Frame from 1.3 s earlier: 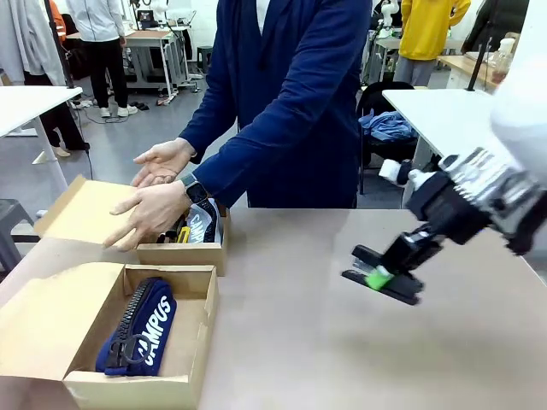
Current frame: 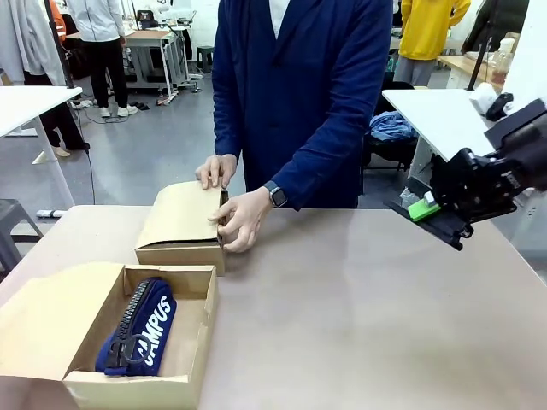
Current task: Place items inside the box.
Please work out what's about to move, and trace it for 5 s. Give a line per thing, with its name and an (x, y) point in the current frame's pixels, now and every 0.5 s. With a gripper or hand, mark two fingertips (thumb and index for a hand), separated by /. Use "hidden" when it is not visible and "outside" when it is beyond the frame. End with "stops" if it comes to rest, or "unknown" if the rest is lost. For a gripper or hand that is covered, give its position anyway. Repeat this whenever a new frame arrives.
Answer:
black stapler: (429, 217) (376, 237) (317, 255) (261, 278) (240, 302) (203, 317) (187, 326) (179, 350) (176, 357) stops
human hand on the left: (224, 187)/(215, 186) (229, 199)/(224, 201) (232, 205)/(232, 213) (234, 211)/(238, 222) outside outside outside outside outside outside (269, 214)/(262, 225)
human hand on the right: (209, 219)/(219, 231) outside outside outside outside outside outside outside (375, 215)/(382, 226) outside outside
robot's right gripper: (423, 225)/(410, 216) (415, 236)/(402, 227) (385, 241)/(372, 231) (253, 292)/(233, 285) (240, 308)/(220, 304) (189, 329)/(166, 327) (191, 316)/(166, 314) (197, 312)/(157, 308) (199, 310)/(145, 301) (262, 293)/(220, 261) (415, 236)/(402, 191)

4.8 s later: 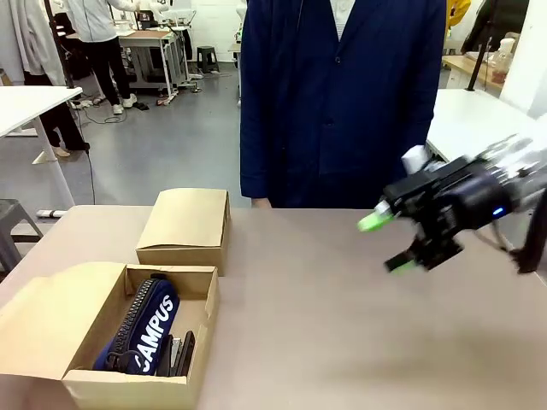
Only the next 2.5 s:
robot's right gripper: (379, 277)/(355, 238) (457, 227)/(461, 178) (464, 305)/(462, 257) (468, 278)/(473, 229) stops

